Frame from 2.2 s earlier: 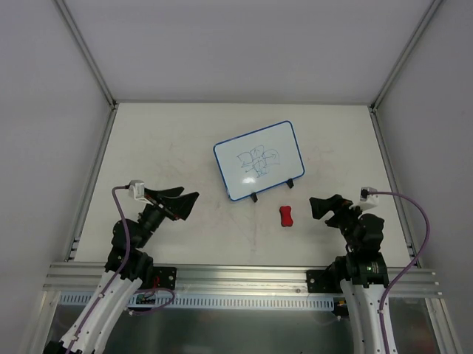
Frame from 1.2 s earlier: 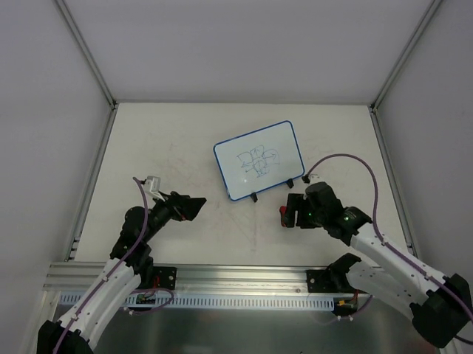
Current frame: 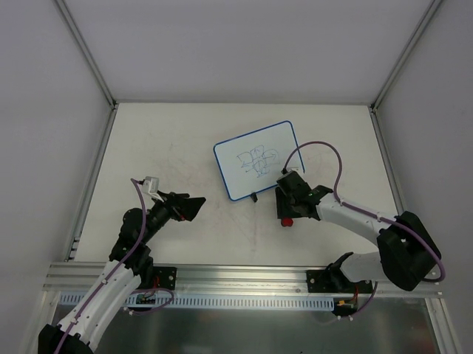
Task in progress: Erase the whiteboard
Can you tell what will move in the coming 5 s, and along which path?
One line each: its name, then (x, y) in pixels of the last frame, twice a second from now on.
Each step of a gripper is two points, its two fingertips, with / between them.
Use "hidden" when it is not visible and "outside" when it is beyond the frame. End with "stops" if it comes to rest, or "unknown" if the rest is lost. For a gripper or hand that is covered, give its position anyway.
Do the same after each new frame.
red bone-shaped eraser: (286, 216) (287, 216) (286, 213) (283, 209) (271, 182) (260, 166) (252, 165) (244, 162) (237, 158) (236, 156) (237, 160)
left gripper: (206, 198)/(190, 194) (206, 198)/(190, 194) (206, 198)/(190, 194) (207, 198)/(190, 195) (212, 184)/(200, 182) (215, 168)/(207, 167) (223, 159)/(217, 158) (226, 158)/(222, 157) (227, 159)/(225, 157) stops
right gripper: (279, 218)/(294, 217) (282, 218)/(292, 217) (281, 216)/(291, 214) (278, 211)/(288, 209) (268, 185)/(277, 182) (259, 169)/(268, 166) (249, 167)/(258, 164) (241, 164)/(250, 160) (234, 159)/(243, 156) (232, 157)/(242, 153) (234, 161)/(243, 158)

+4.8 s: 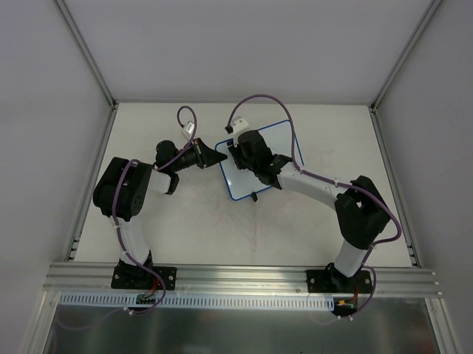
red bone-shaped eraser: (236, 157) (240, 165) (248, 177) (245, 173) (240, 148) (251, 164) (253, 167) (245, 157) (238, 152) (250, 166) (264, 181)
right gripper: (232, 158)/(241, 154) (237, 166)/(246, 163) (245, 178)/(254, 176) (242, 174)/(251, 171) (237, 149)/(246, 146) (250, 166)/(259, 164) (251, 169)/(260, 167) (244, 160)/(253, 157) (237, 154)/(246, 151) (248, 168)/(256, 165) (262, 183)/(270, 181)

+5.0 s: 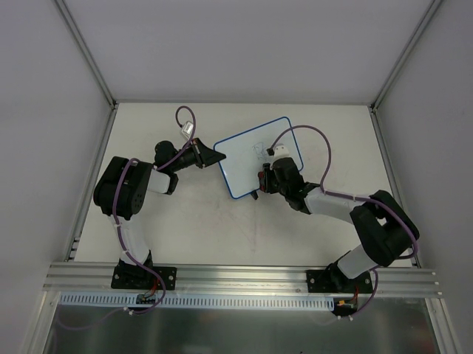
red bone-shaped eraser: (264, 181) (253, 159) (250, 143) (266, 170) (268, 174) (256, 142) (269, 156) (276, 175) (270, 149) (273, 150) (280, 157)
right gripper: (262, 183)/(271, 181) (251, 160)/(260, 159) (248, 145)/(257, 143) (264, 171)/(273, 171) (266, 175)/(275, 175) (255, 142)/(264, 142) (267, 156)/(276, 157) (274, 175)/(283, 175) (267, 149)/(276, 150) (271, 149)/(280, 151) (277, 156)/(286, 159)

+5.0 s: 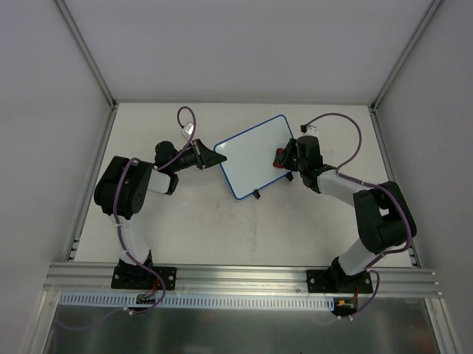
red bone-shaped eraser: (280, 158) (284, 169) (278, 177) (258, 167) (240, 160) (250, 173) (260, 179) (273, 174) (285, 216) (286, 227) (286, 227)
right gripper: (277, 156)/(286, 159) (281, 167)/(290, 170) (275, 177)/(284, 178) (255, 168)/(264, 167) (237, 161)/(246, 159) (247, 175)/(256, 172) (256, 180)/(265, 178) (270, 175)/(279, 174) (282, 217)/(291, 216) (278, 234)/(294, 232) (272, 233)/(296, 230)

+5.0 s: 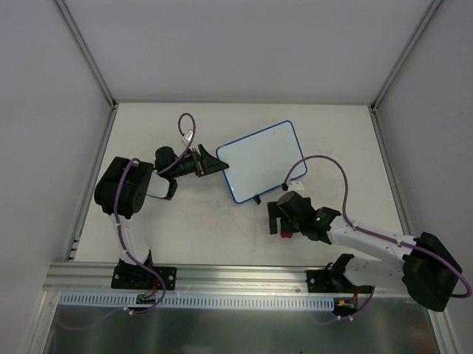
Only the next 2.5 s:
left gripper: (229, 167)/(225, 164) (222, 170)/(214, 169) (210, 174)/(198, 173) (200, 188)/(184, 187) (199, 193)/(183, 193) (200, 195)/(184, 193)
right gripper: (272, 234)/(296, 231) (275, 226)/(296, 225) (288, 217)/(307, 218) (303, 216)/(320, 220) (305, 221)/(320, 226) (304, 221)/(319, 226)

